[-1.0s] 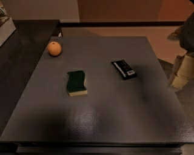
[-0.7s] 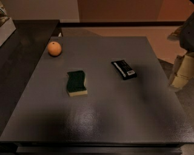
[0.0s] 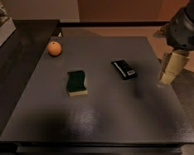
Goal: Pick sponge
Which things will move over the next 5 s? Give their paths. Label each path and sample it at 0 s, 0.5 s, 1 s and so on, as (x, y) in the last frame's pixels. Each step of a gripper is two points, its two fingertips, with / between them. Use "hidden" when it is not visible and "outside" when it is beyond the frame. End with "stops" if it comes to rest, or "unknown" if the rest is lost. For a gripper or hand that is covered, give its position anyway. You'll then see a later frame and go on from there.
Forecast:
green and yellow sponge: (77, 83) (77, 83) (77, 83) (77, 83) (77, 83) (77, 83) (77, 83) (77, 82) (77, 80) (76, 73) (74, 64)
robot gripper: (161, 85)/(154, 36) (140, 87)/(132, 38) (117, 91)/(108, 44) (103, 94)/(96, 49) (89, 96)/(84, 55) (78, 97)/(75, 59) (77, 96)/(75, 63) (77, 94)/(76, 66) (78, 91)/(78, 69) (77, 84)/(76, 62) (75, 76)/(75, 53)

